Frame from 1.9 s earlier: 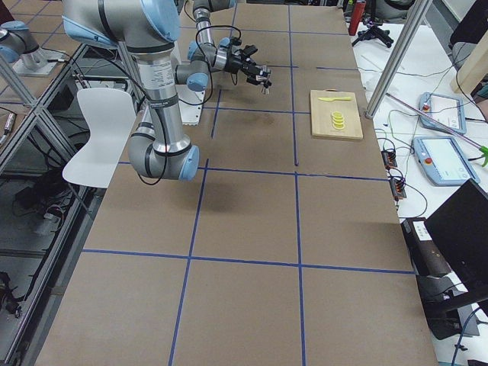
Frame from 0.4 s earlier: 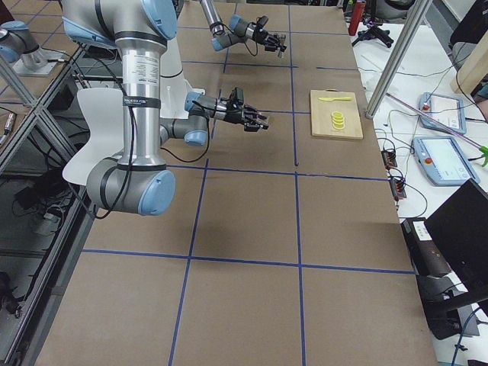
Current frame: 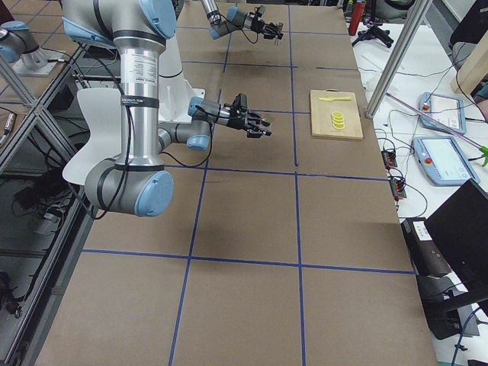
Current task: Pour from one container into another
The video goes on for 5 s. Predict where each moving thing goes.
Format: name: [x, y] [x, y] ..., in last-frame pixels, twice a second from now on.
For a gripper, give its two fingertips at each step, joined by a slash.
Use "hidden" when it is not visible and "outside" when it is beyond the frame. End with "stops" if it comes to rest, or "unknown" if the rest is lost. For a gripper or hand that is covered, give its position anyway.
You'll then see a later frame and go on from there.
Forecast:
metal jigger: [278, 34] [275, 35] [272, 36] [269, 38] [267, 41] [266, 42] stops
robot's left gripper: [281, 41]/[280, 42] [279, 33]/[279, 34] [274, 40]/[274, 41] [271, 43]/[270, 45] [269, 46]/[268, 48] [267, 49]/[267, 50] [267, 49]/[266, 51] [267, 47]/[265, 52] [266, 46]/[263, 52] [264, 45]/[262, 51] [261, 40]/[258, 45]

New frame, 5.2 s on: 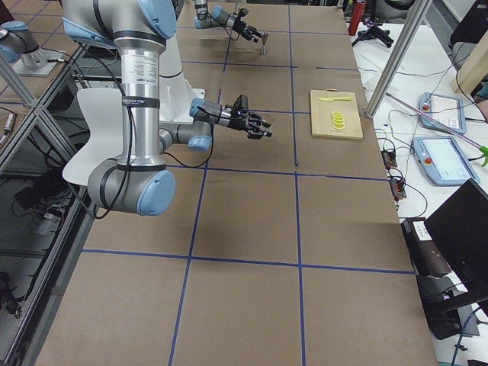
small clear glass cup: [266, 127] [266, 128] [266, 129] [266, 130] [265, 131] [266, 134] [266, 138] [267, 147] [267, 155] [266, 157] [265, 159]
robot's left gripper: [260, 41]/[256, 46] [256, 39]/[252, 44] [255, 25]/[251, 29] [255, 19]/[251, 22] [259, 17]/[256, 21] [279, 23]/[278, 28] [294, 18]/[293, 25] [297, 12]/[297, 18] [300, 0]/[299, 8] stops
robot's right gripper: [271, 127]/[272, 135] [271, 128]/[272, 136] [271, 129]/[272, 137] [271, 129]/[272, 137] [270, 130]/[271, 138] [270, 131]/[271, 139] [270, 136]/[271, 144] [270, 147]/[271, 156] [272, 155]/[272, 163] stops

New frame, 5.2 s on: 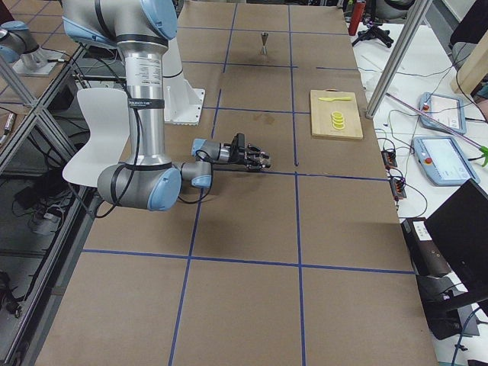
robot's right gripper: [270, 158]/[271, 166] [268, 159]/[269, 167] [267, 160]/[268, 168] [267, 160]/[267, 168] [266, 160]/[267, 168] [266, 159]/[267, 169] [264, 156]/[265, 171] [261, 155]/[263, 171] [255, 154]/[256, 170] [249, 159]/[251, 175] [246, 157]/[248, 174]

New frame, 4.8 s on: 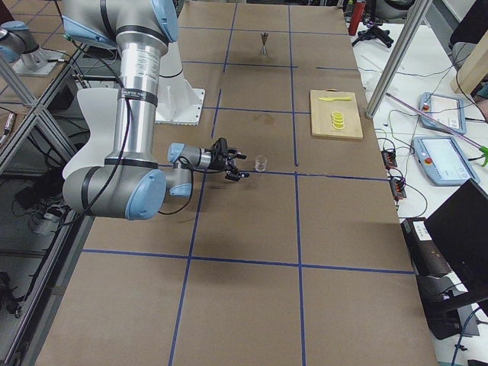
robot's left gripper: outside/[296, 6] outside/[293, 7] outside/[292, 7] [292, 0]/[291, 8] [291, 1]/[289, 8] outside/[286, 5] outside/[278, 3] outside/[270, 4] stops
robot's right gripper: [247, 159]/[249, 175] [247, 156]/[250, 173] [259, 162]/[262, 180] [272, 171]/[274, 192] [280, 189]/[284, 211] [275, 210]/[282, 232] [264, 220]/[270, 244] [254, 225]/[258, 250] [252, 221]/[255, 246] stops

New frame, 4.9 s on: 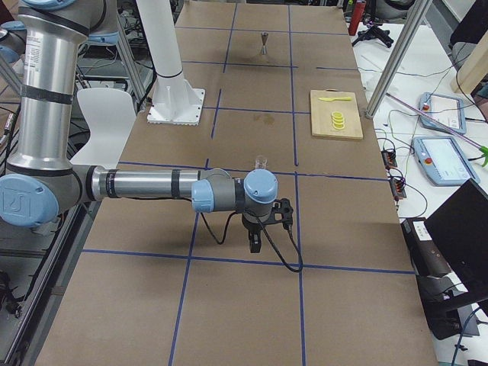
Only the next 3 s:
robot's right gripper: [251, 222]/[253, 247] [250, 223]/[253, 248] [251, 222]/[253, 248] [253, 220]/[256, 245] [263, 213]/[267, 238] [264, 218]/[267, 243] [263, 225]/[265, 251]

